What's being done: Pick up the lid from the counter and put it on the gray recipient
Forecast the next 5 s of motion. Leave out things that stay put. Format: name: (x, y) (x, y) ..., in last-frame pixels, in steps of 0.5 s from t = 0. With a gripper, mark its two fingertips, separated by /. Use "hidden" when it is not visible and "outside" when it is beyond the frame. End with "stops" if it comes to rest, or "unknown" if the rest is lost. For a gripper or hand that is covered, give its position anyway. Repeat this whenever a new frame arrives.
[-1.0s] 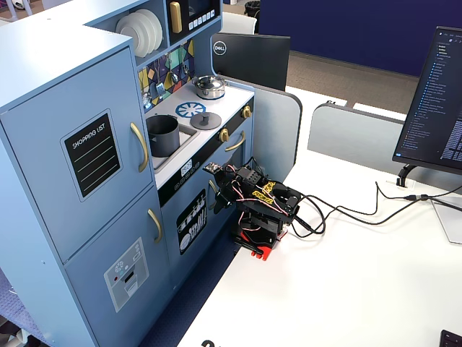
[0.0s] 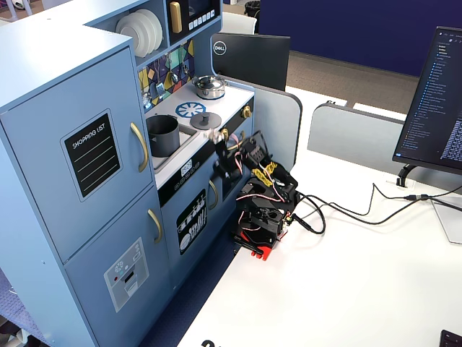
gray round lid: (206, 121) (206, 121) (206, 121) (206, 121) (206, 119) (206, 118) (207, 103) (170, 104) (161, 121) stops
black robot gripper: (214, 174)/(214, 170) (201, 124)/(203, 119) (200, 117)/(216, 114) (196, 117)/(212, 114) (197, 115)/(208, 113) (200, 114)/(204, 113) (196, 96)/(201, 95) (165, 102)/(168, 99) (153, 119)/(156, 115) (154, 123)/(157, 119) (150, 127)/(157, 116)

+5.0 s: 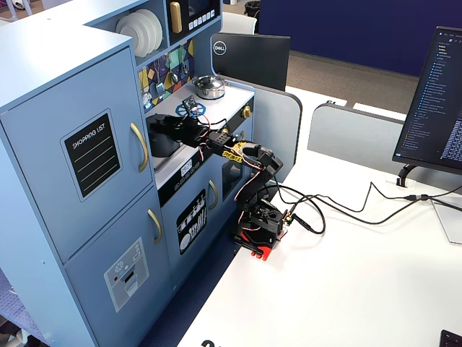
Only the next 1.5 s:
black robot gripper: (150, 127)/(157, 116) (184, 149)/(188, 141) (209, 194)/(207, 189) (214, 207)/(212, 204)

